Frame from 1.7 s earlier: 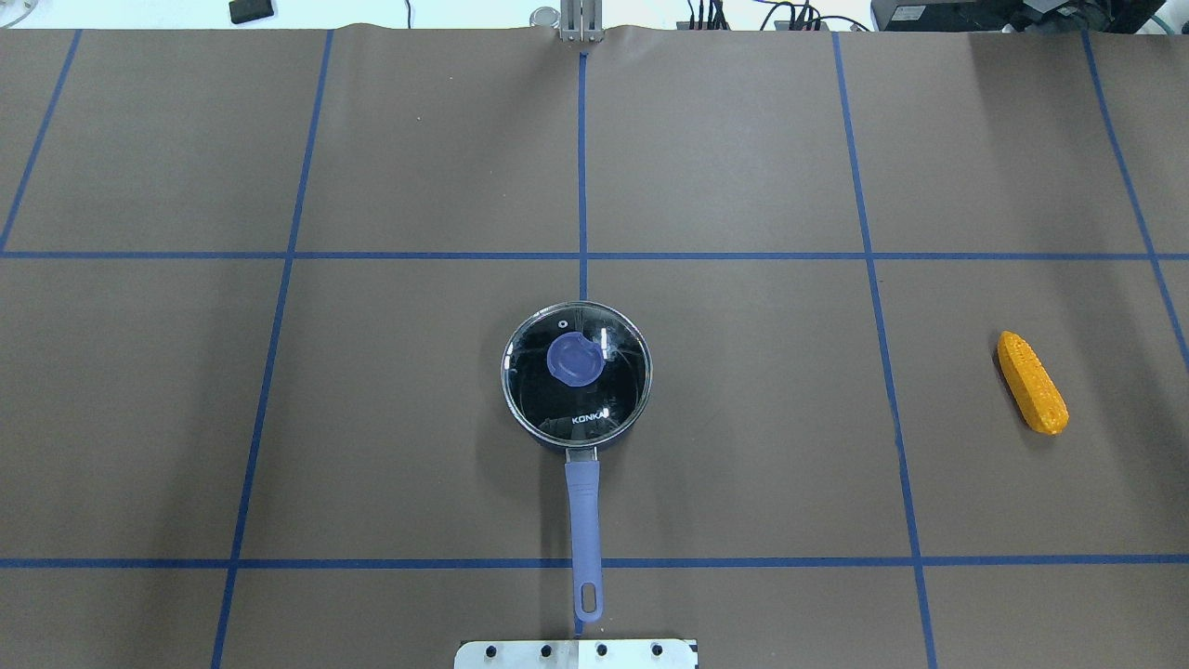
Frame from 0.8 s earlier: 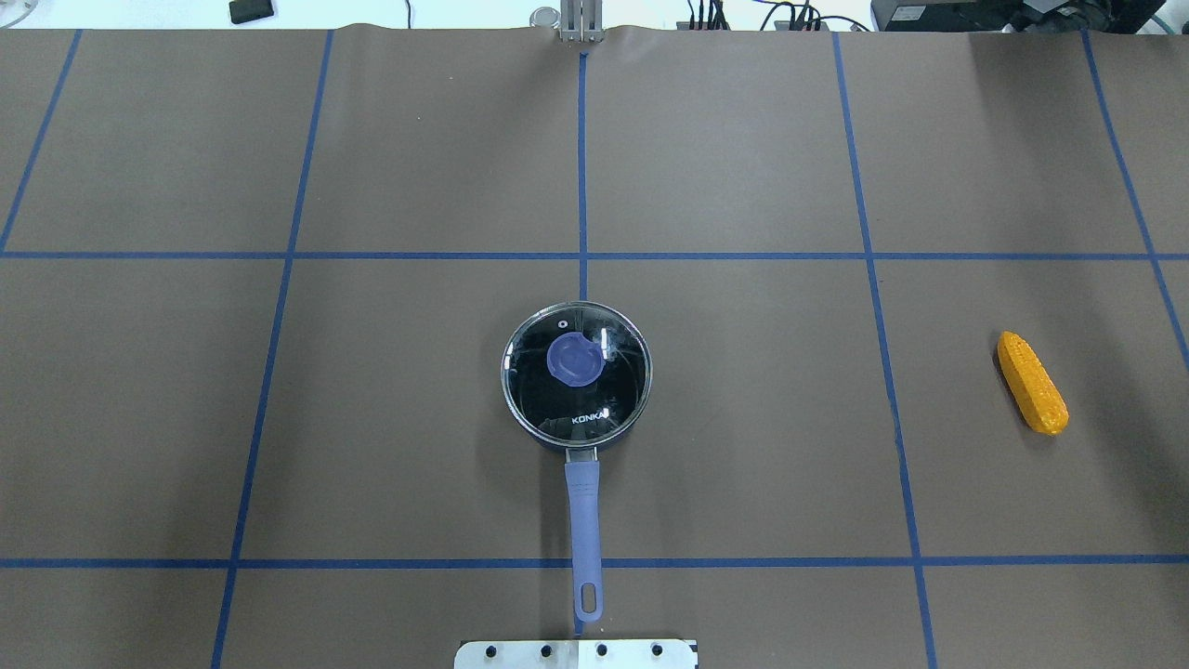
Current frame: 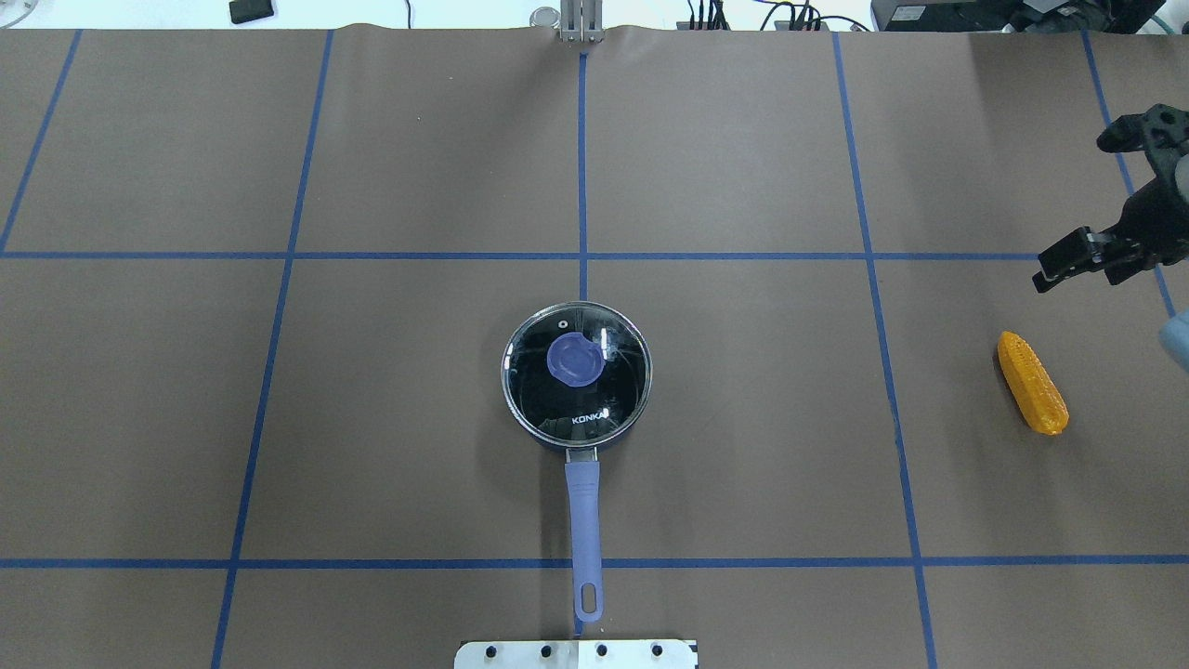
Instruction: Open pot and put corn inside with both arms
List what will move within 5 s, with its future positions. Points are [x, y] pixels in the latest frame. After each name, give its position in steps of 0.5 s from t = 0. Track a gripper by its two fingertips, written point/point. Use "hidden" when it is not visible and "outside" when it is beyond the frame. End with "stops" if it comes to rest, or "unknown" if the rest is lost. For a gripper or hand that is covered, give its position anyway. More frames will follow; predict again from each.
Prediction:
yellow corn cob: [1031, 383] [1031, 383] [1031, 383] [1031, 383] [1031, 383] [1033, 383] [1027, 366] [1011, 319] [993, 277] [983, 260] [983, 258]
robot's left gripper: outside outside [26, 175]/[122, 140] [120, 188]/[217, 154] [177, 196]/[272, 162] [195, 193]/[288, 159] [237, 197]/[329, 163] [340, 225]/[426, 194] [431, 258]/[515, 232] [491, 285]/[571, 271] [530, 312]/[605, 302]
robot's right gripper: [1037, 289]/[1104, 282] [1007, 340]/[1071, 330] [1007, 359]/[1069, 347] [999, 373]/[1060, 361] [1008, 381]/[1055, 372] [1015, 382]/[1041, 377] [1008, 374]/[1033, 369] [993, 308]/[1020, 307] [967, 266]/[994, 266] [963, 257]/[990, 256] [964, 254]/[991, 254]

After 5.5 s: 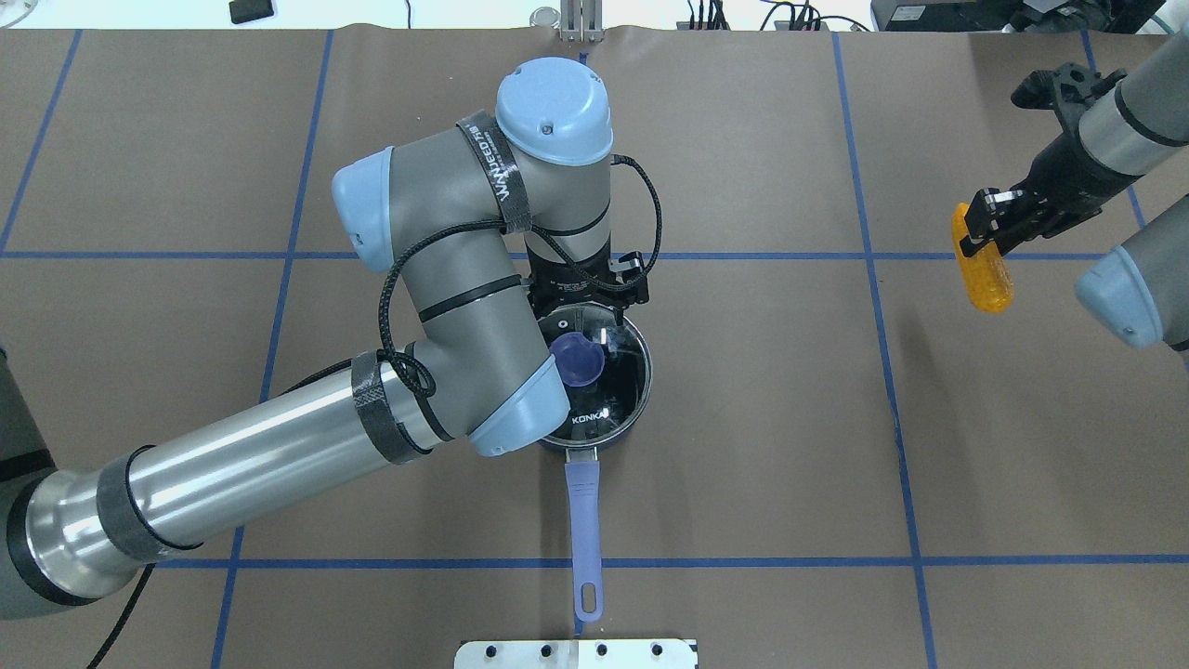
yellow corn cob: [983, 256] [980, 258] [979, 260] [976, 257] [974, 256] [973, 256] [972, 255] [949, 238] [890, 222] [795, 228] [694, 254]
glass lid with blue knob: [576, 374] [576, 374] [576, 374] [576, 374] [575, 374] [574, 376] [570, 377] [559, 383] [454, 395] [323, 382] [220, 355]
robot's left gripper: [538, 328]/[614, 316] [532, 335]/[607, 322] [532, 343]/[606, 330] [538, 355]/[613, 342] [537, 359]/[609, 346] [536, 362]/[598, 351] [542, 363]/[595, 353] [535, 366]/[591, 356] [420, 383]/[478, 378] [289, 369]/[348, 372] [178, 335]/[235, 344]
robot's right gripper: [962, 254]/[990, 253] [961, 254]/[988, 254] [959, 256]/[986, 255] [956, 254]/[983, 253] [956, 254]/[983, 253] [954, 253]/[981, 252] [952, 253]/[980, 252] [933, 237]/[961, 237] [877, 206]/[906, 207] [783, 208]/[814, 211] [677, 230]/[709, 236]

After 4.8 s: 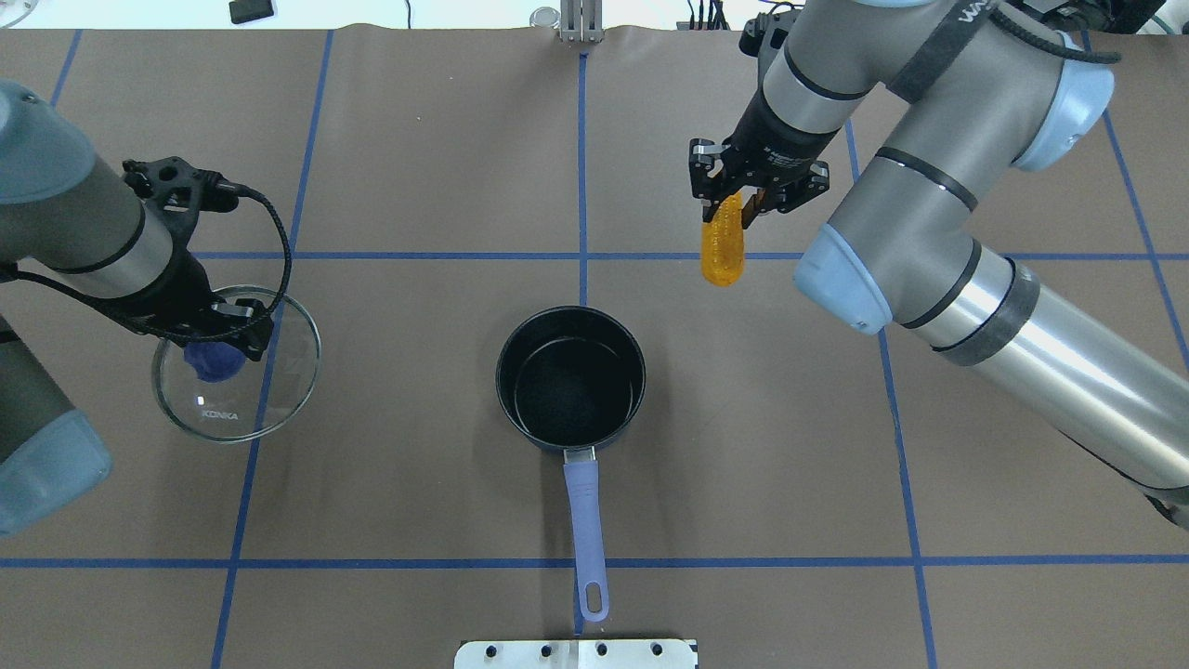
yellow corn cob: [723, 240] [638, 290] [591, 361] [583, 386] [577, 389] [559, 385] [549, 388] stops
glass lid with blue knob: [236, 364] [191, 340] [170, 329] [162, 332] [159, 335] [155, 340] [139, 350] stops
robot's left gripper: [205, 345]/[263, 352] [155, 317]/[206, 326] [132, 310]/[181, 320] [124, 313]/[174, 322] [120, 318]/[169, 326] [116, 321]/[165, 329] [99, 331]/[148, 342] stops
robot's right gripper: [709, 220]/[741, 225] [619, 268]/[652, 274] [576, 339]/[609, 341] [565, 367]/[598, 369] [563, 369]/[595, 369] [543, 343]/[605, 344] [562, 277]/[640, 282] [691, 191]/[767, 193] [922, 141]/[988, 134] [1080, 141]/[1144, 132] [1163, 165]/outside

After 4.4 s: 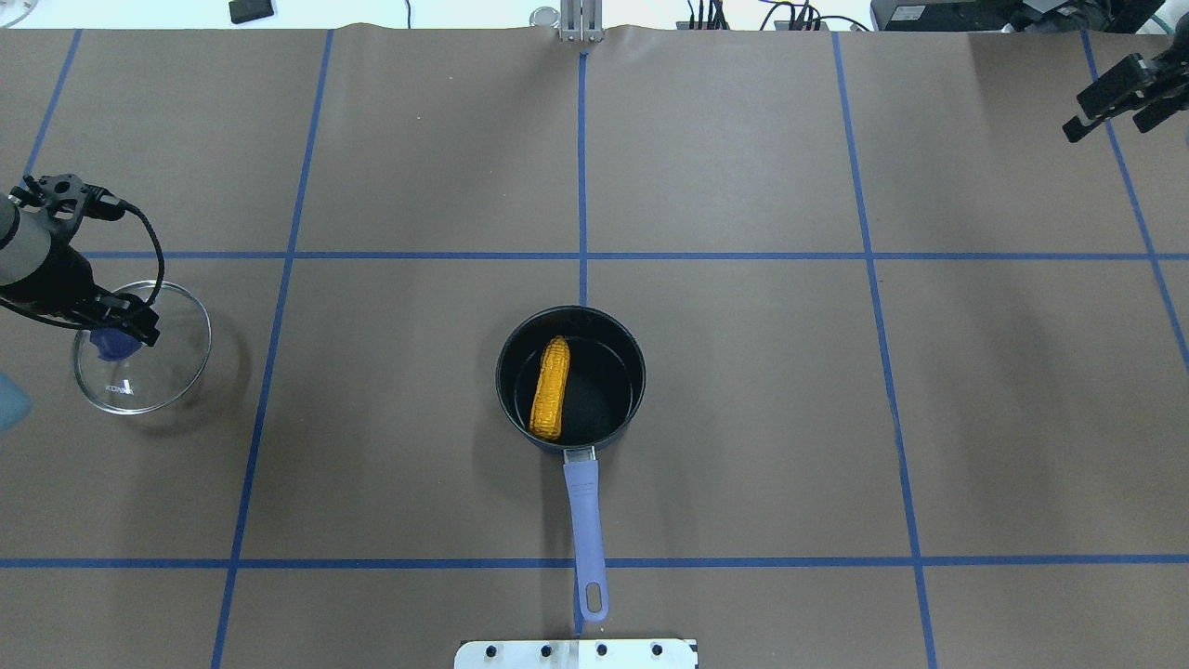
robot's left gripper: [106, 329]/[152, 339] [105, 331]/[151, 341] [104, 334]/[150, 344] [112, 329]/[158, 339] [113, 328]/[161, 338] [109, 325]/[164, 336] [39, 273]/[105, 284] outside outside outside outside
robot's right gripper: [1063, 140]/[1128, 131] [1159, 162]/outside [1176, 180]/outside stops

